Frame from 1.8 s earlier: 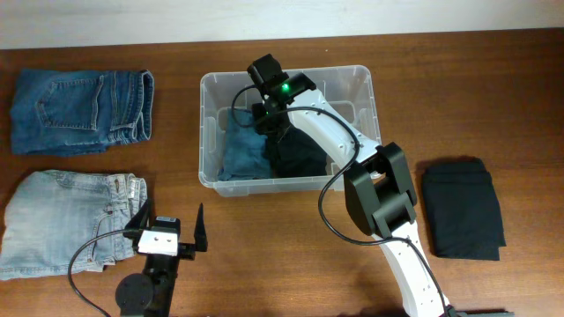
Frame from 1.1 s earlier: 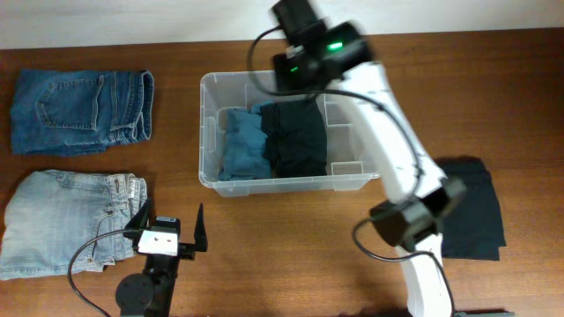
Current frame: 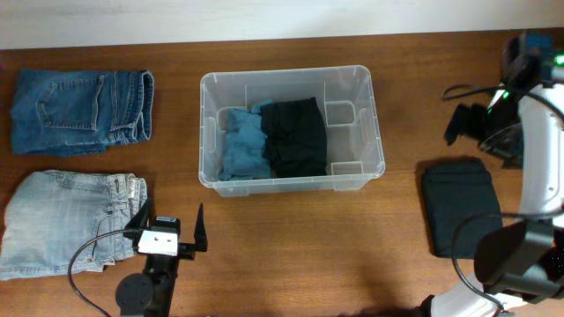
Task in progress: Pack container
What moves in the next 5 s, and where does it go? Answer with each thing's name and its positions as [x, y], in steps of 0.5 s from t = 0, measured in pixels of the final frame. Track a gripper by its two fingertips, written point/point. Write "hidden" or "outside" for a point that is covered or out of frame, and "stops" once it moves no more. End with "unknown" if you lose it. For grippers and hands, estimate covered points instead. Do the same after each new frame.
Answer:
folded black garment: [463, 209] [462, 208] [462, 207] [463, 171] [465, 158] [466, 155] [467, 155] [471, 154] [476, 153] [480, 151] [482, 149]
robot's right gripper: [453, 140]/[501, 159] [440, 172]/[477, 196] [434, 182]/[465, 209] [444, 145]/[470, 169] [441, 125]/[471, 146] [421, 152]/[463, 147] [429, 164]/[471, 155] [428, 168]/[468, 158] [435, 164]/[476, 155] [450, 159]/[492, 153] [459, 149]/[480, 146]

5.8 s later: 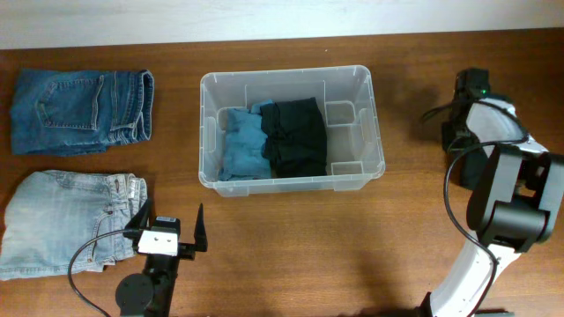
folded black garment: [485, 144] [454, 97] [421, 70] [368, 57] [333, 55] [306, 63] [289, 71] [280, 76] [291, 113] [307, 127] [328, 126]
robot's right gripper: [469, 148]/[470, 148] [480, 81]/[480, 81] [430, 56]/[431, 56] [381, 45]/[381, 45] [345, 39]/[346, 39] [306, 51]/[306, 51] [294, 62]/[294, 62] [272, 65]/[272, 66] [289, 83]/[290, 83] [312, 98]/[313, 98] [335, 92]/[335, 92]

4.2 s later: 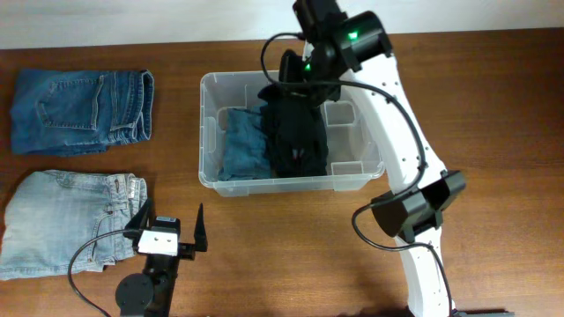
folded black garment: [295, 128] [316, 126] [329, 127] [331, 131] [327, 134] [319, 135] stops
robot's right gripper: [294, 95]/[294, 95] [324, 96]/[324, 96] [336, 92]/[337, 92] [339, 101]/[340, 101] [322, 114]/[331, 112] [321, 91]/[326, 91] [301, 137]/[303, 137] [309, 123]/[315, 123] [316, 155]/[320, 155] [300, 108]/[308, 107] [299, 114]/[305, 113]

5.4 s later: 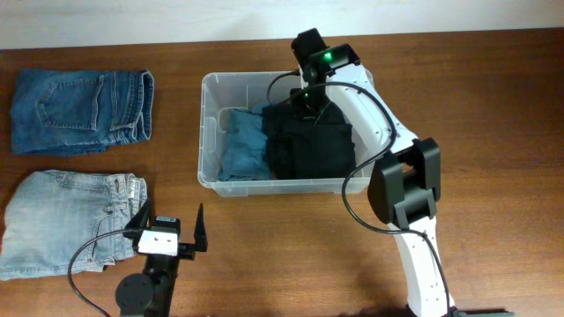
robot's left gripper: [151, 200]/[199, 206] [151, 200]/[199, 206] [151, 200]/[199, 206] [151, 200]/[199, 206] [151, 200]/[199, 206] [151, 200]/[199, 206] [151, 200]/[199, 206] [117, 190]/[175, 193] [56, 116]/[118, 117] outside/[8, 145] outside/[22, 207]
robot's right gripper: [304, 120]/[310, 120] [303, 127]/[308, 127] [321, 130]/[328, 129] [326, 157]/[332, 156] [362, 99]/[410, 100] [486, 97]/[529, 123] [487, 104]/[528, 131] stops

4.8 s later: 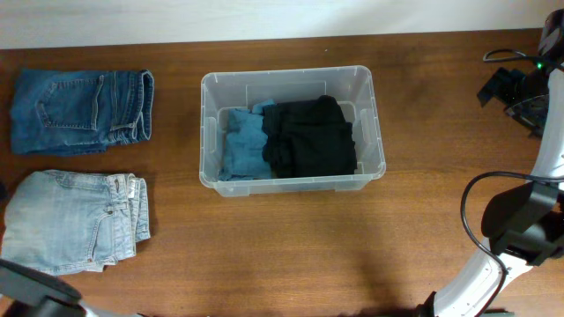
folded light blue jeans: [76, 223] [76, 223] [76, 223] [87, 218] [99, 213] [109, 199] [141, 133] [174, 68] [246, 59] [303, 70] [316, 78]
robot's left gripper: outside/[4, 186] outside/[27, 208] outside/[34, 205] [19, 229]/[50, 208] [53, 208]/[76, 196] [60, 191]/[60, 191] outside [121, 3]/[123, 4] [246, 7]/[248, 7] [312, 41]/[314, 41] [332, 62]/[334, 61]

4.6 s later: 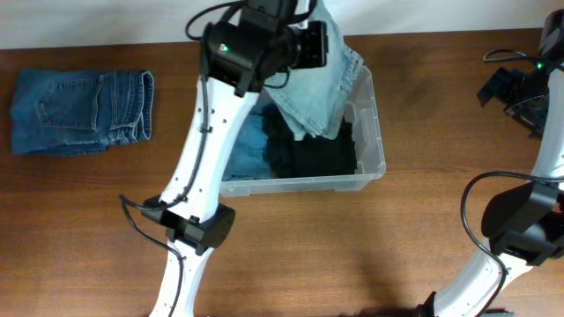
folded light blue jeans: [313, 72] [317, 80] [316, 96] [314, 110] [321, 105] [316, 112] [319, 116] [319, 120] [291, 131] [281, 133] [280, 133]
robot's left gripper: [323, 45]/[325, 45] [330, 64]/[332, 64] [339, 65]/[341, 64] [336, 63]/[338, 63] [349, 60]/[351, 59] [343, 72]/[345, 72] [365, 66]/[367, 66] [340, 84]/[342, 84] [291, 109]/[298, 107] [232, 114]/[273, 102] [224, 93]/[248, 94]

